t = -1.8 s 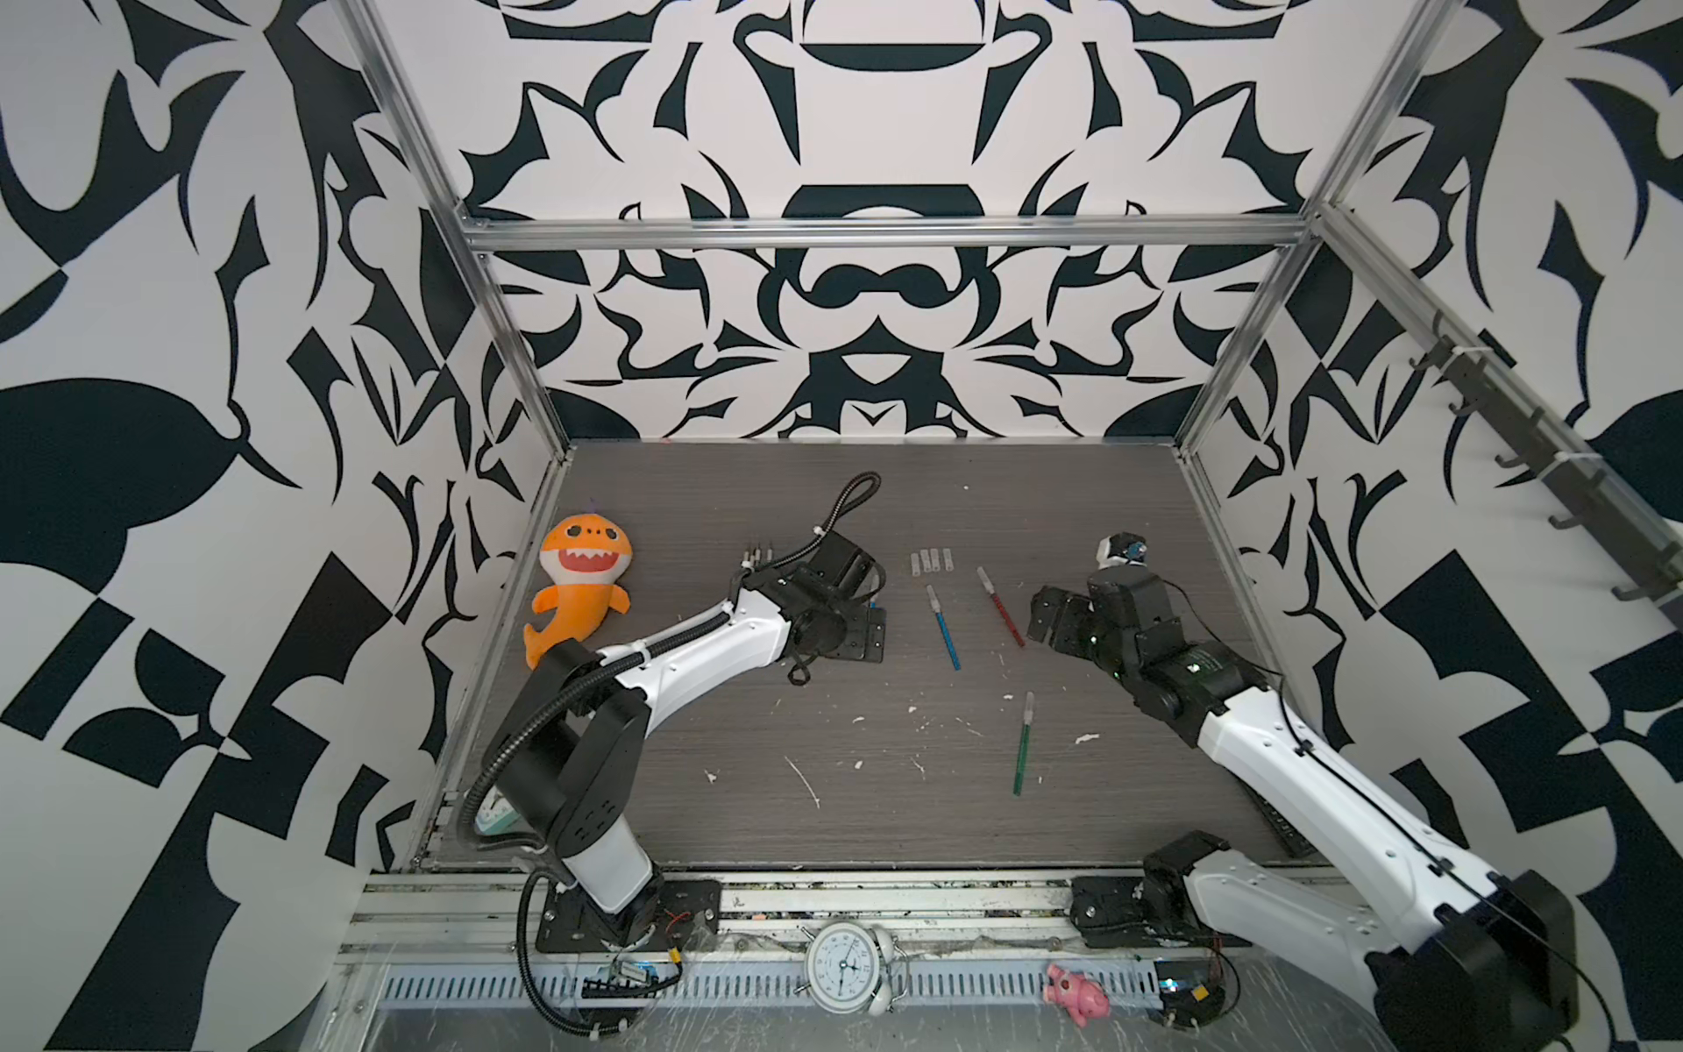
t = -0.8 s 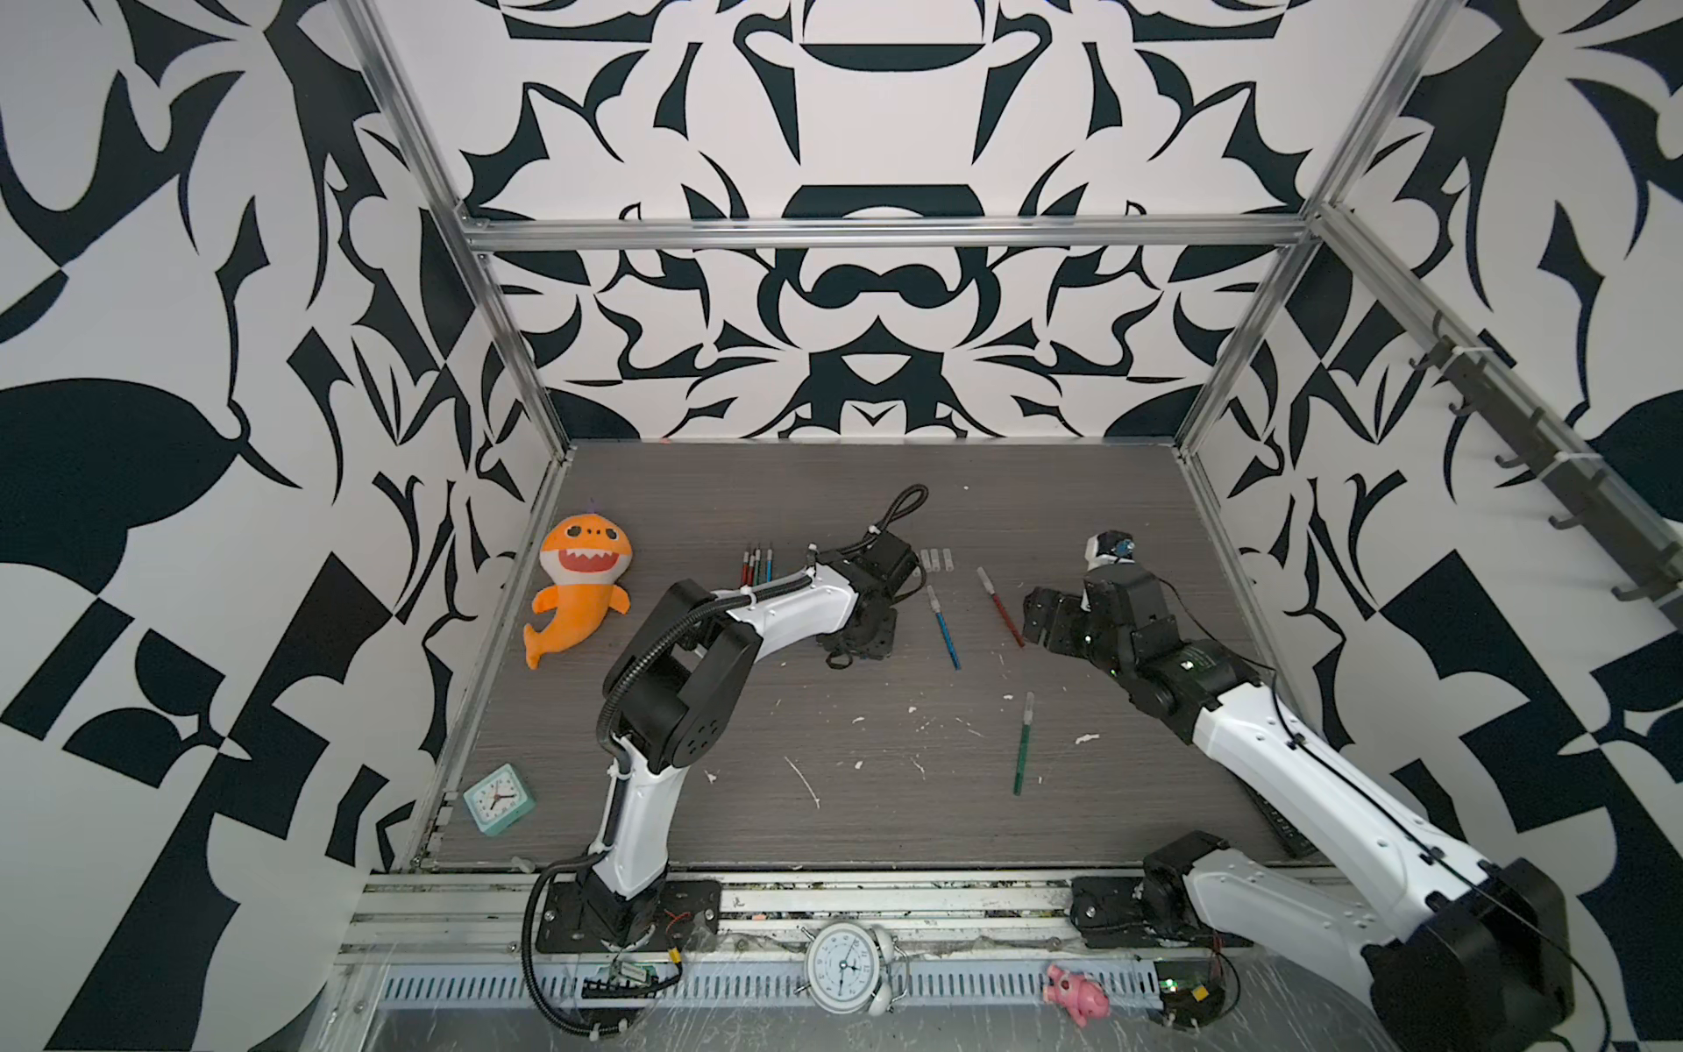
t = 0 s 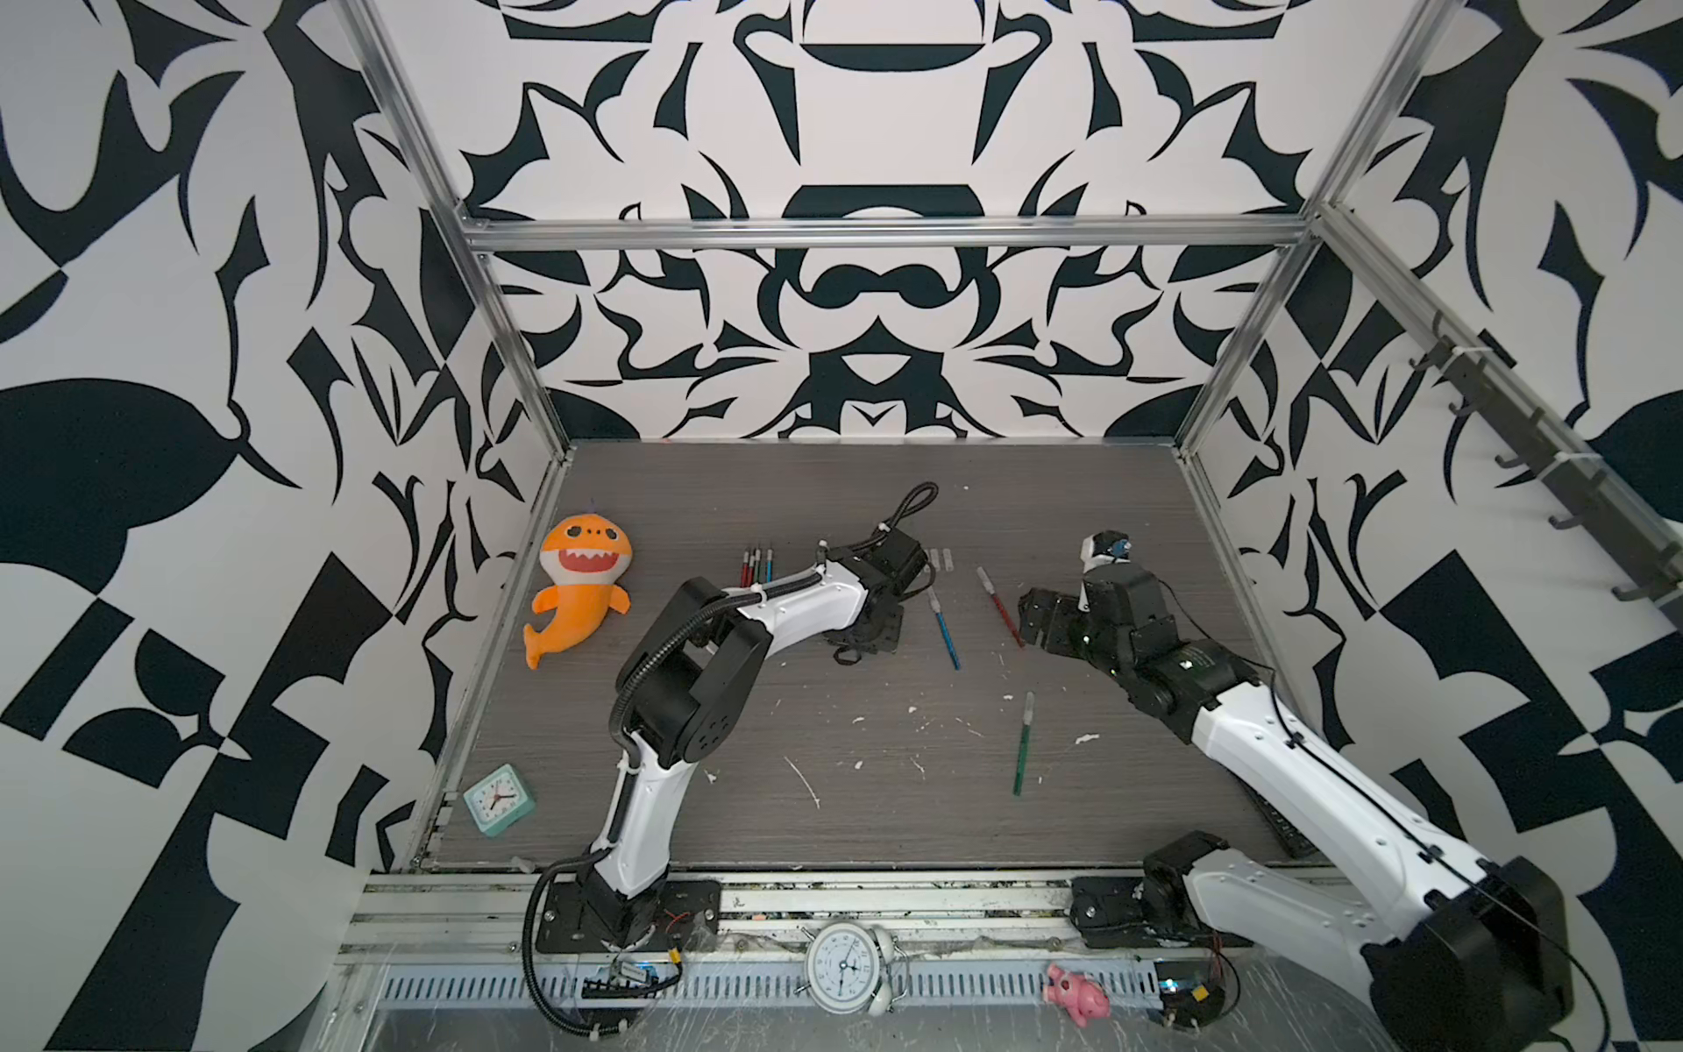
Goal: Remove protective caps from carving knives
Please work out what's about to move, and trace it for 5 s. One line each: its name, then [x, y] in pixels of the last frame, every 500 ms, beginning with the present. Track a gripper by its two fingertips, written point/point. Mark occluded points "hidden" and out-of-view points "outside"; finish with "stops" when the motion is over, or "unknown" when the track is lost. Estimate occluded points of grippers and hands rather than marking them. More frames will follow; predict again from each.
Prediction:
left gripper: [897, 629]/[891, 639] [886, 647]/[881, 657] [905, 631]/[897, 642] [909, 633]/[901, 644] [910, 634]/[902, 644] [910, 634]/[902, 644] [910, 634]/[902, 644] [910, 636]/[902, 646] [908, 638]/[900, 649] [901, 638]/[893, 648] [859, 611]/[853, 623]
right gripper: [1026, 592]/[1020, 639] [1002, 600]/[999, 644] [957, 600]/[960, 631] [935, 595]/[940, 620] [928, 599]/[933, 616] [926, 602]/[931, 612] [926, 602]/[931, 610] [926, 604]/[931, 612] [934, 593]/[940, 601] [956, 574]/[960, 582] [966, 573]/[969, 581]

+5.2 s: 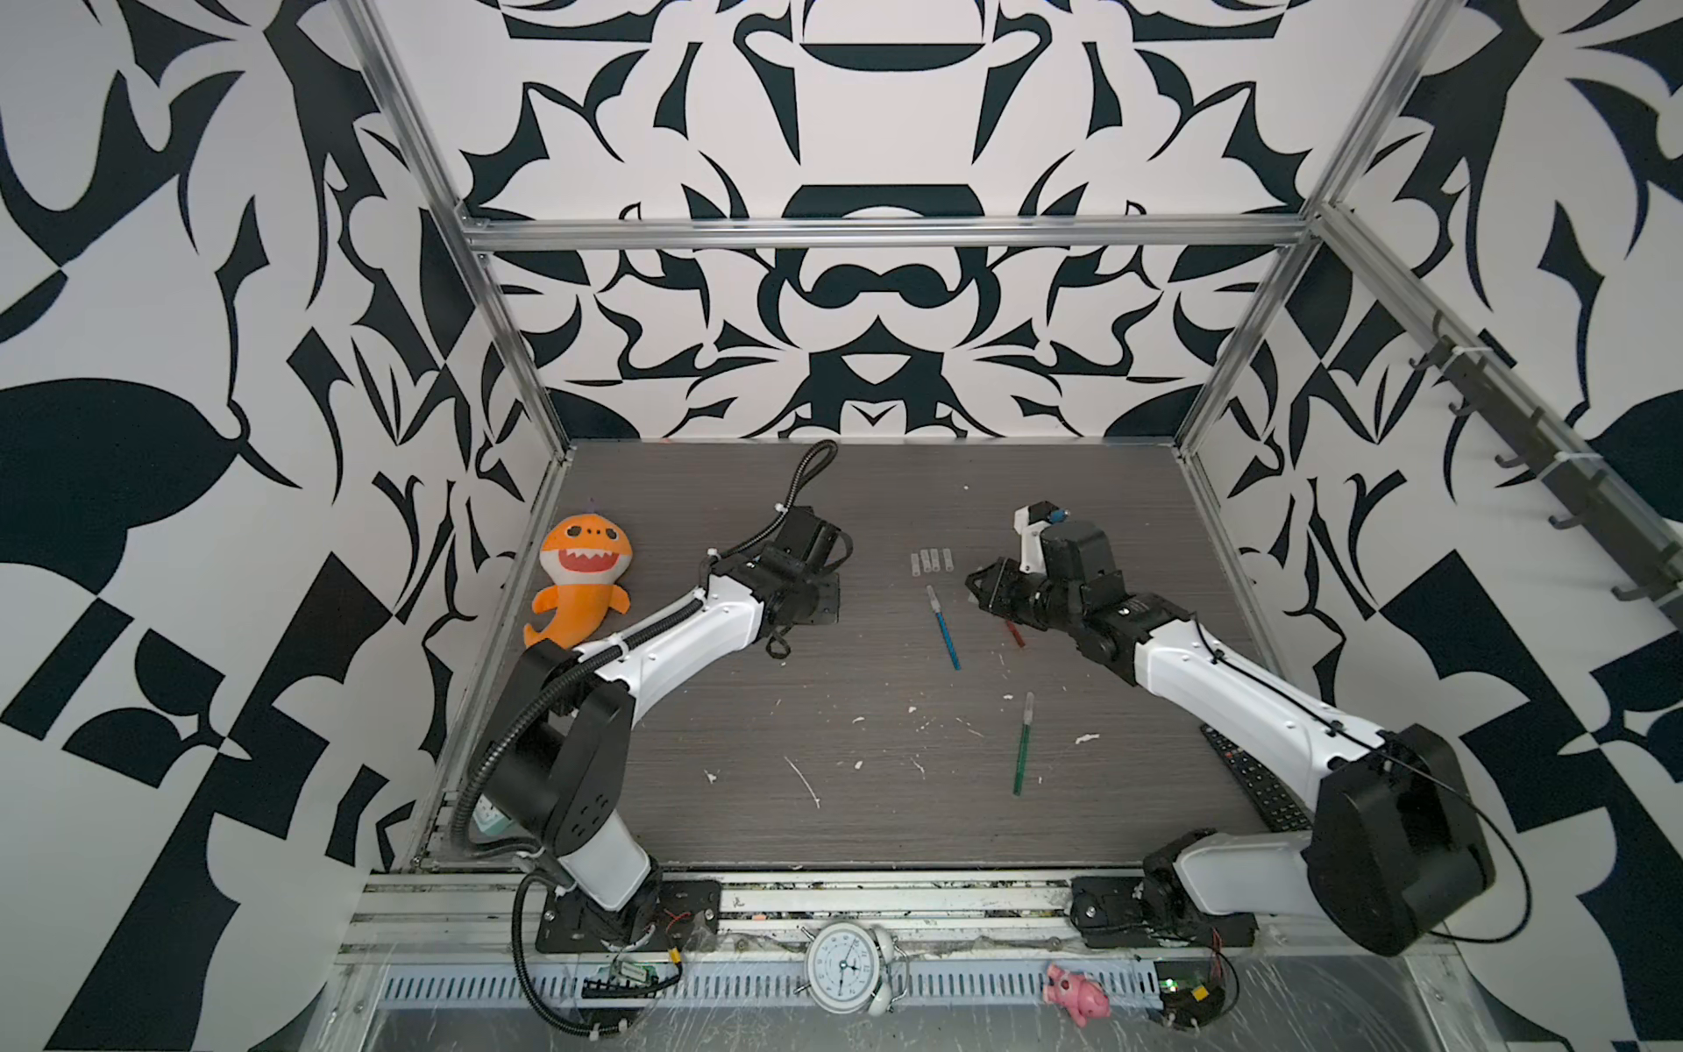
left gripper: [834, 594]/[828, 608] [820, 584]/[814, 594] [802, 579]/[794, 586] [797, 579]/[788, 586] [797, 578]/[786, 587] [799, 565]/[788, 585] [808, 508]/[805, 549] [792, 504]/[792, 552] [749, 588]/[749, 638] [742, 605]/[742, 652] [742, 605]/[742, 652]
right gripper: [965, 579]/[968, 586] [960, 598]/[963, 606] [959, 602]/[962, 610] [957, 602]/[960, 610] [957, 602]/[959, 610] [955, 602]/[958, 610] [952, 602]/[955, 610] [931, 595]/[935, 602] [899, 579]/[906, 584] stops

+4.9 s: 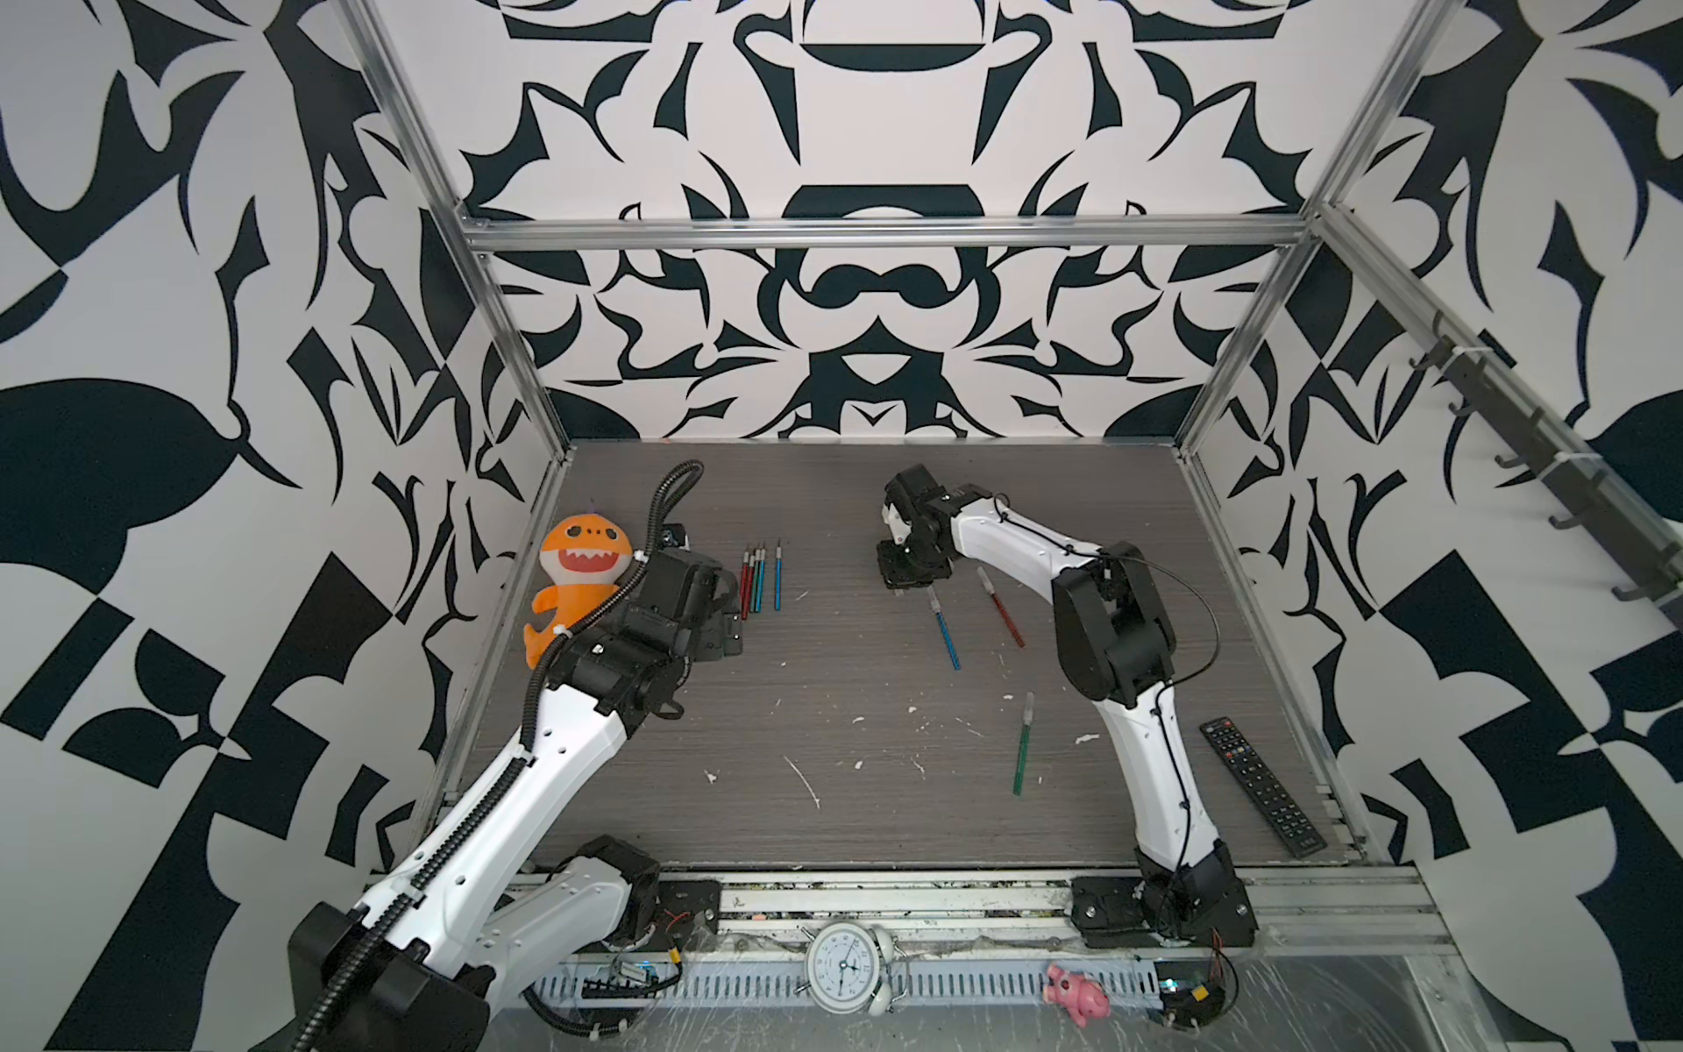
left gripper: [742, 605]/[742, 652] [742, 605]/[742, 652] [742, 605]/[742, 652] [742, 605]/[742, 652] [742, 605]/[742, 652] [741, 609]/[742, 658] [740, 623]/[742, 678] [743, 631]/[745, 689] [751, 642]/[752, 701] [759, 668]/[750, 735] [764, 671]/[756, 733]
right gripper: [886, 579]/[894, 581] [897, 573]/[907, 573] [899, 573]/[910, 573] [899, 573]/[914, 573] [896, 570]/[920, 571] [921, 555]/[946, 566] [1022, 536]/[1022, 577] [1063, 584]/[1054, 638] [1030, 670]/[1023, 721] [1011, 716]/[1008, 760] [1003, 728]/[1005, 757]

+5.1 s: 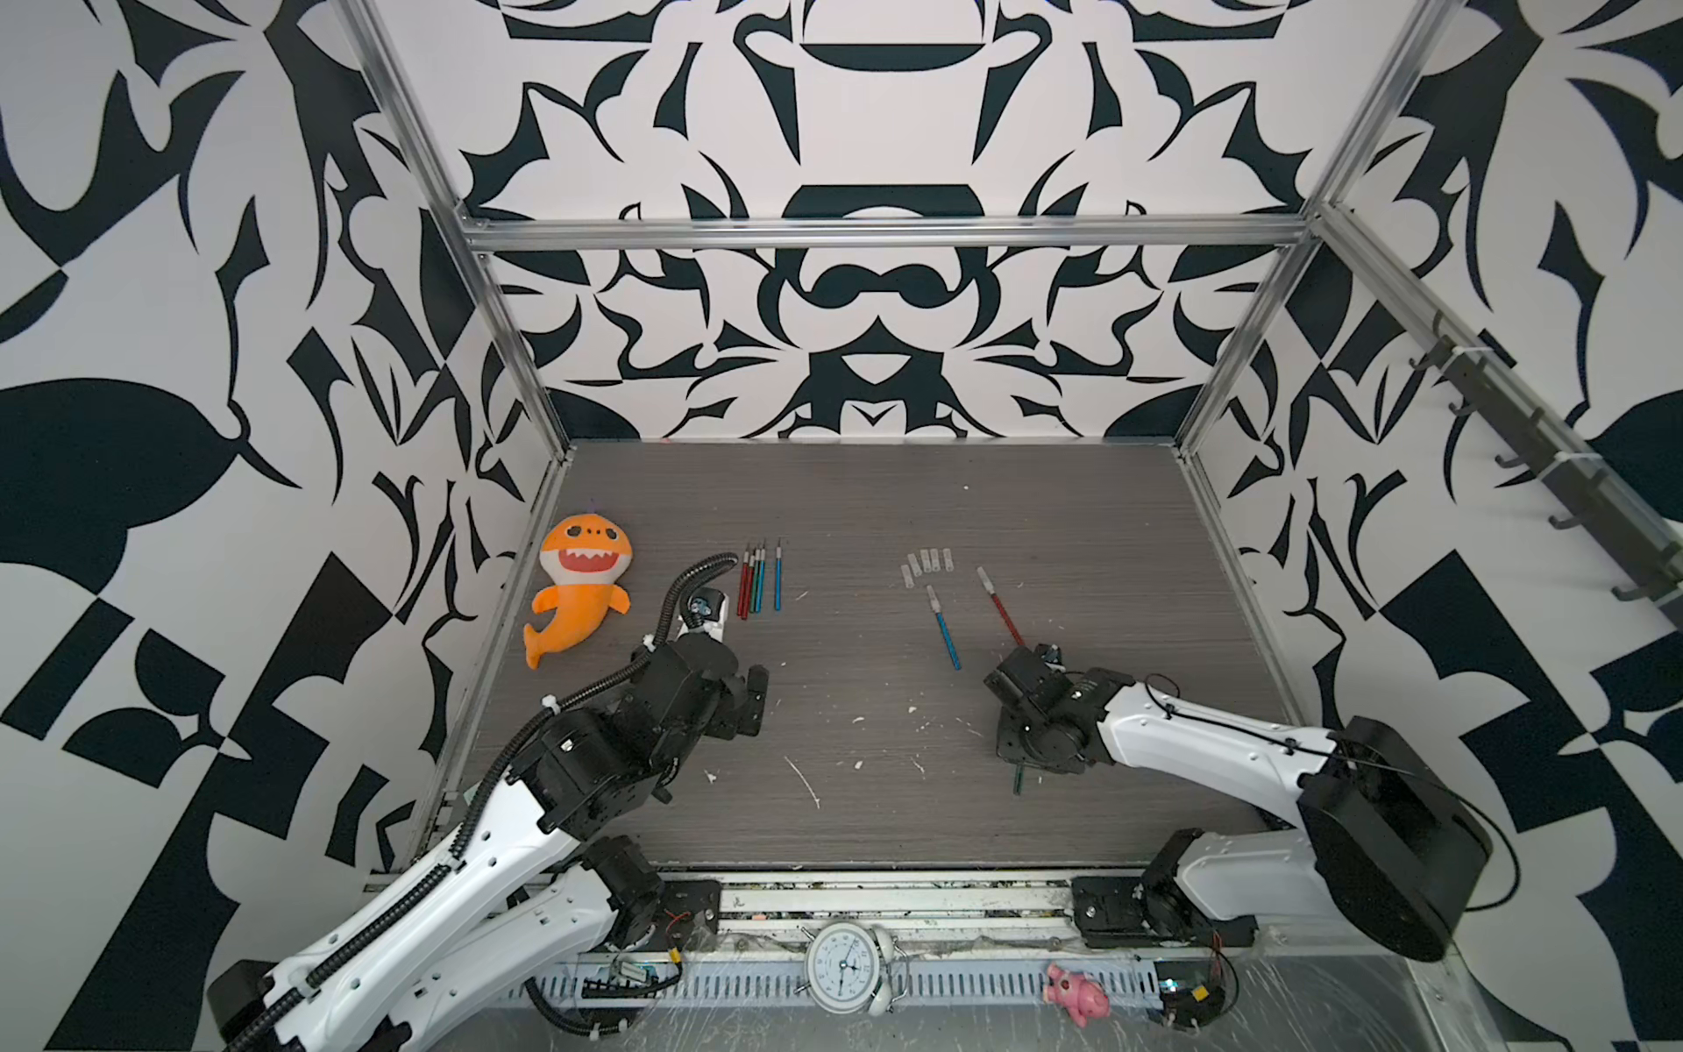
green carving knife: [1023, 747] [1015, 743] [996, 742] [961, 744] [934, 741] [924, 736] [916, 730] [905, 723] stops
clear protective cap: hidden hidden hidden [928, 700] [914, 696] [901, 691] [894, 687] [886, 684] stops
left gripper: [765, 671]/[757, 731] [768, 661]/[763, 721] [778, 640]/[780, 696] [790, 613]/[802, 667] [804, 594]/[827, 641] [818, 591]/[847, 631] [843, 605]/[869, 644] [876, 626]/[897, 665] [879, 638]/[894, 667] [880, 650]/[891, 666] [878, 660]/[887, 666]
right gripper: [1002, 729]/[1005, 755] [1006, 743]/[1019, 746] [988, 740]/[1000, 745] [953, 738]/[962, 746] [926, 733]/[934, 744] [915, 728]/[923, 739] [907, 721]/[915, 731] [897, 713]/[905, 723] stops

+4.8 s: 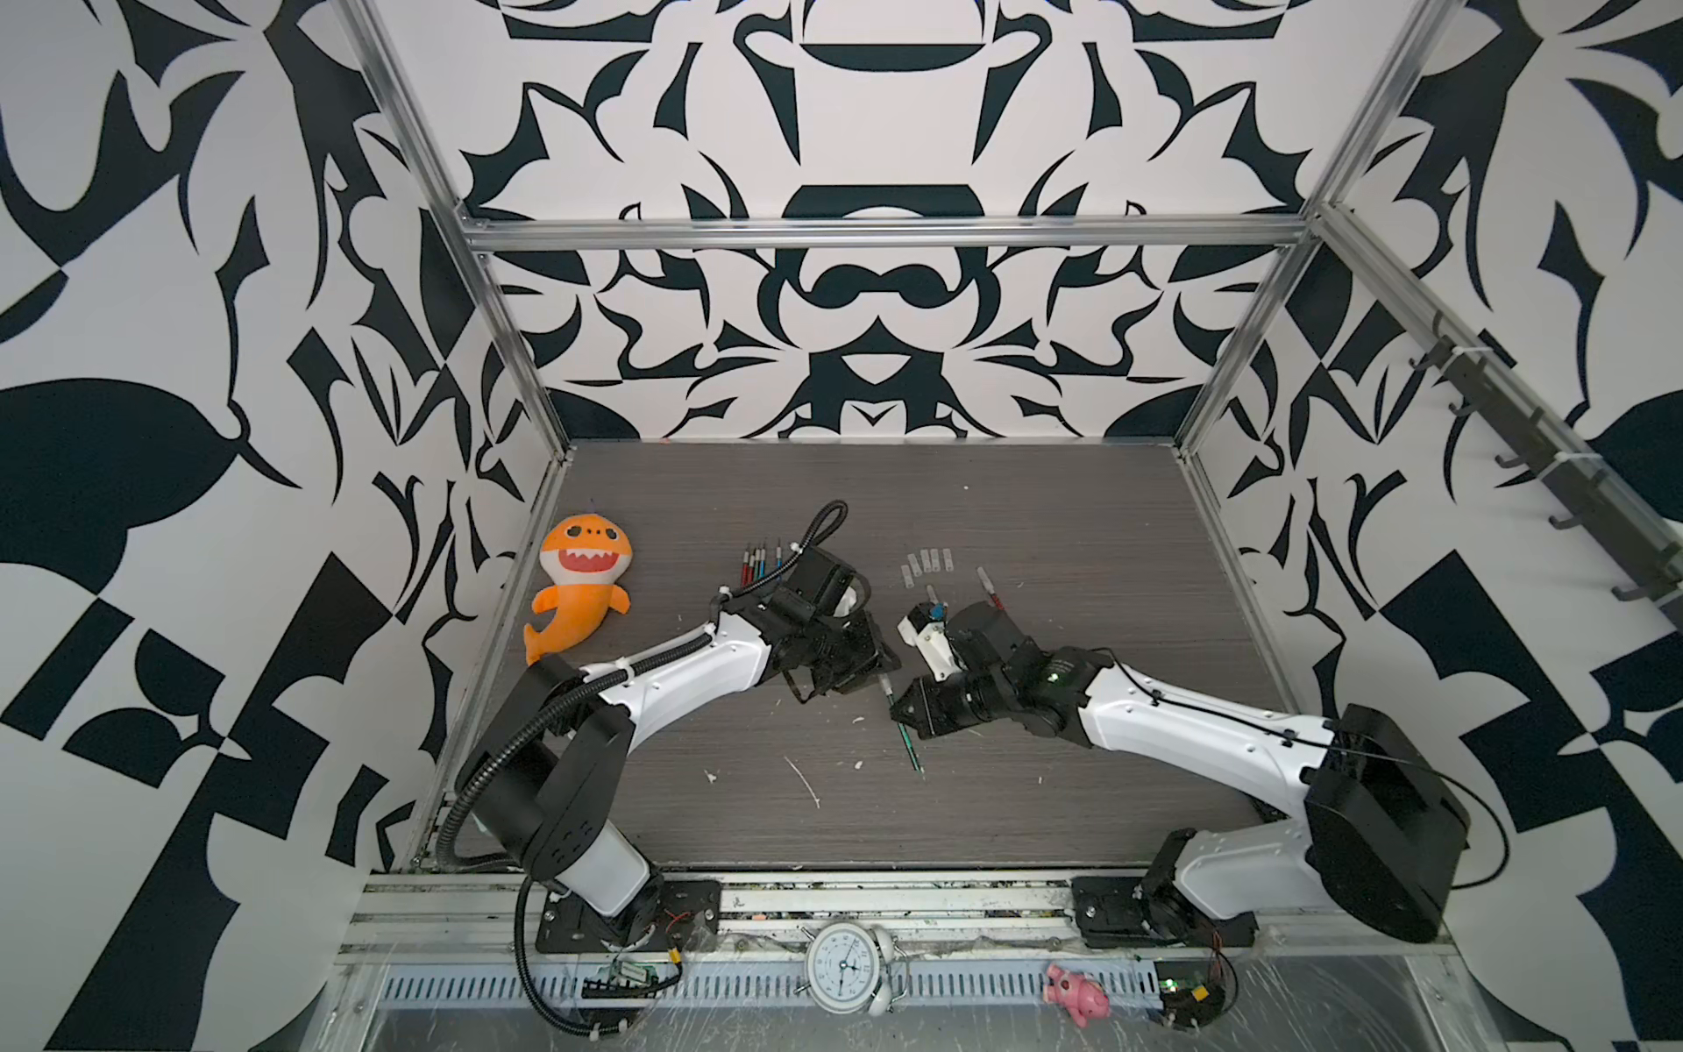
green carving knife: [902, 723] [899, 718] [902, 721] [902, 721] [899, 721] [899, 723] [894, 707] [888, 691] [877, 672] [844, 639] [810, 605]
left gripper: [878, 657]/[886, 668] [878, 663]/[889, 663] [878, 663]/[889, 663] [878, 663]/[889, 663] [876, 665]/[889, 663] [873, 665]/[886, 663] [833, 631]/[843, 632] [792, 596]/[800, 601] [757, 572]/[762, 580] [740, 591]/[745, 599] [723, 610]/[729, 618]
right gripper: [891, 710]/[899, 721] [889, 702]/[897, 713] [889, 702]/[897, 713] [889, 702]/[897, 713] [886, 702]/[894, 713] [886, 702]/[894, 713] [882, 689]/[890, 700] [879, 676]/[887, 686] [870, 659]/[877, 669] [839, 625]/[846, 636] [808, 592]/[814, 603]

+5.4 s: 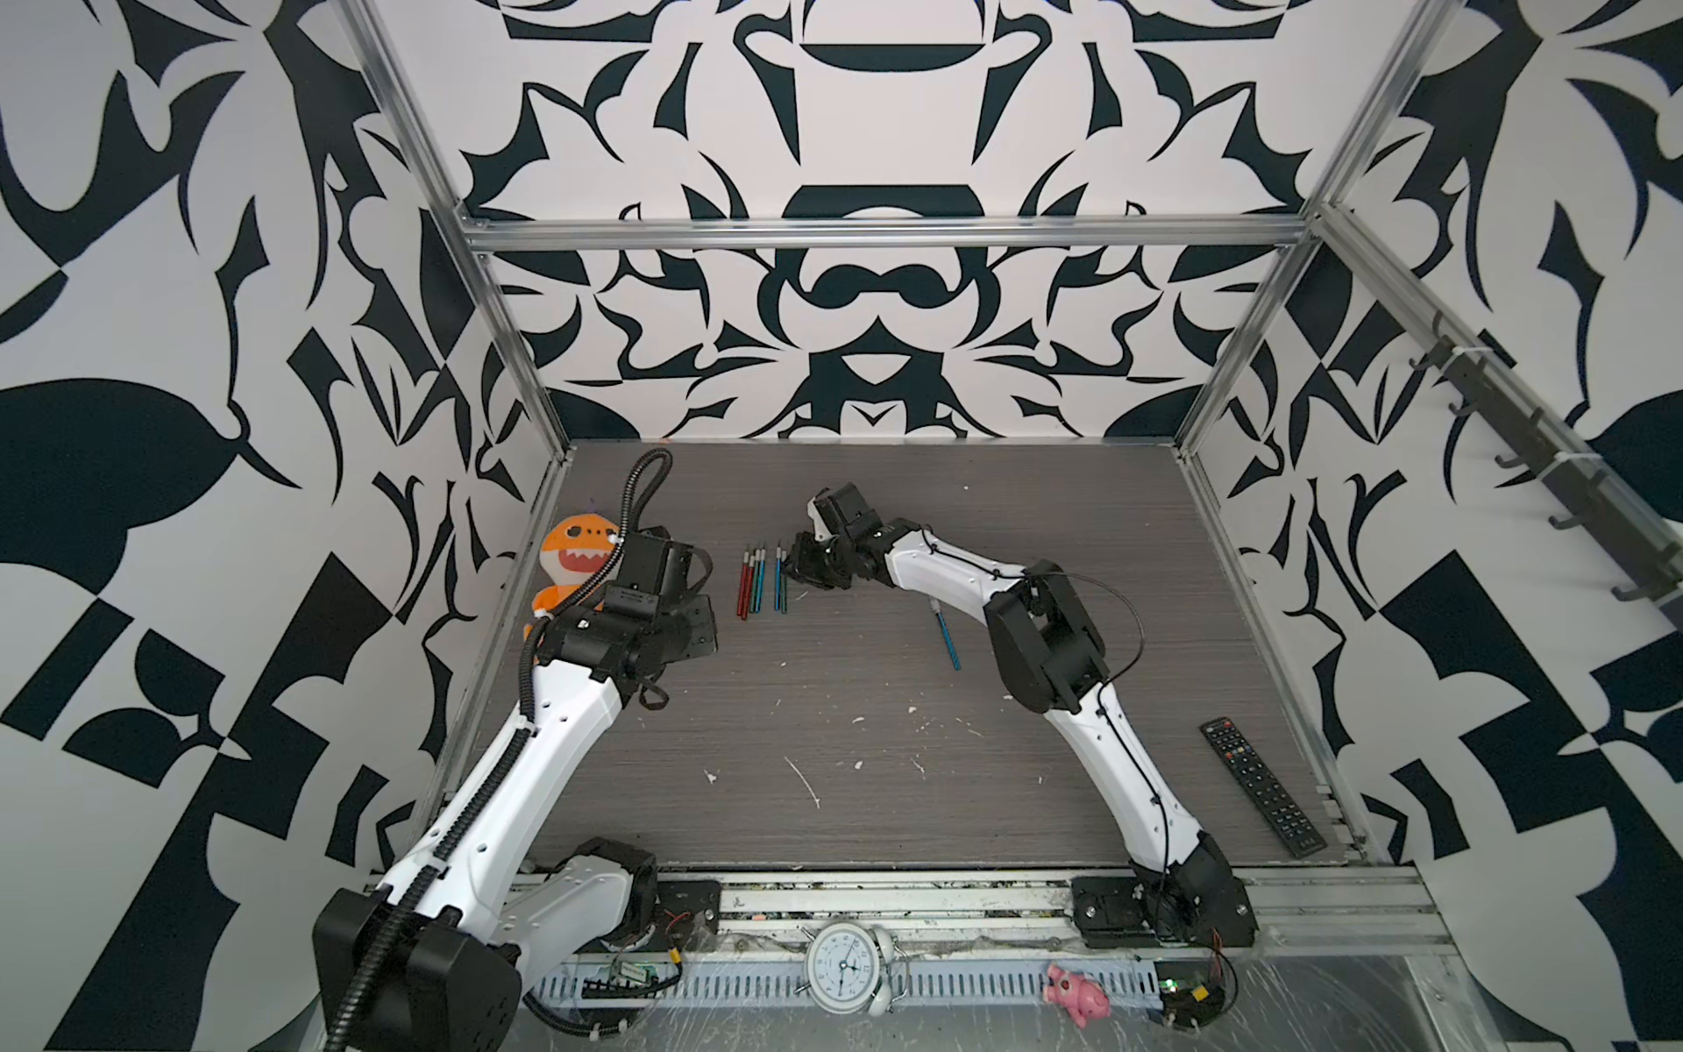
left gripper: [710, 626]/[715, 634] [724, 616]/[730, 624] [801, 591]/[808, 597] [862, 575]/[870, 578] [887, 574]/[897, 572] [894, 580]/[904, 577] [890, 581]/[911, 576] [884, 508]/[899, 534] [871, 484]/[881, 531] [852, 520]/[861, 569] [834, 555]/[841, 608]
right gripper: [784, 565]/[789, 576] [806, 525]/[816, 551] [889, 564]/[897, 596] [946, 618]/[950, 654] [966, 640]/[969, 679] [970, 646]/[973, 688] [968, 649]/[973, 691] [953, 633]/[958, 673] [940, 624]/[946, 660] [933, 625]/[940, 655] [926, 626]/[934, 650]

